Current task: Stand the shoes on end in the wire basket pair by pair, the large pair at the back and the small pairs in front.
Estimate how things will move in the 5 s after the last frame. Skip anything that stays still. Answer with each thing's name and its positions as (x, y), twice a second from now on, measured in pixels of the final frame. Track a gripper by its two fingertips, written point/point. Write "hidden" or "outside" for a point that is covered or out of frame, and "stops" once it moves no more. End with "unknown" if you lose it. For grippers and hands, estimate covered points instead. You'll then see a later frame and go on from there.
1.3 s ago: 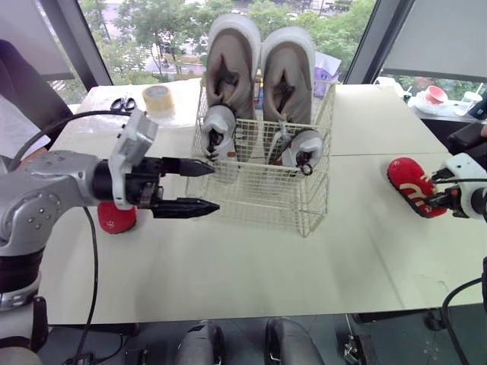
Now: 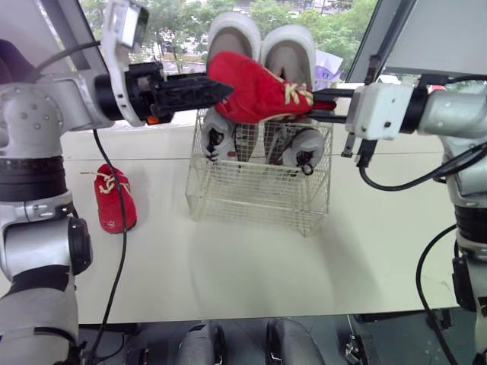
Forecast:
small red shoe: (259, 89) (255, 95) (253, 94) (262, 71) (271, 75) (269, 85) (300, 150) (306, 169) (307, 176) (307, 184) (307, 184)
left gripper: (227, 91)/(234, 90) (222, 98)/(229, 96) (218, 100)/(226, 97) (221, 90)/(227, 84) (230, 96)/(237, 91) (233, 109)/(240, 106) (197, 127)/(209, 142) (164, 136)/(182, 149) (131, 143)/(156, 149) (99, 151)/(130, 148) (100, 180)/(121, 185)
right gripper: (295, 95)/(294, 113) (294, 84)/(286, 118) (297, 83)/(289, 122) (308, 103)/(315, 121) (275, 50)/(284, 92) (266, 50)/(279, 82) (298, 124)/(299, 138) (305, 130)/(306, 154) (305, 118)/(311, 161) (306, 107)/(315, 167) (294, 120)/(312, 177)

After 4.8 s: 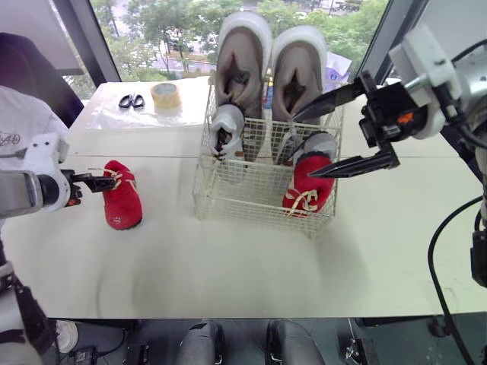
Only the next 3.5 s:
small red shoe: (121, 195) (121, 195) (121, 190) (172, 152) (223, 115) (225, 137) (227, 158) (229, 176)
left gripper: (94, 178)/(116, 182) (109, 182)/(128, 188) (118, 186)/(123, 188) (163, 154)/(173, 157) (208, 122)/(223, 125) (192, 143)/(216, 152) (176, 165)/(209, 179) (164, 182)/(204, 200)
right gripper: (291, 119)/(307, 175) (299, 120)/(320, 179) (303, 121)/(320, 182) (297, 119)/(311, 176) (291, 118)/(303, 170) (292, 120)/(303, 172) (292, 123)/(303, 174) (293, 125)/(304, 176)

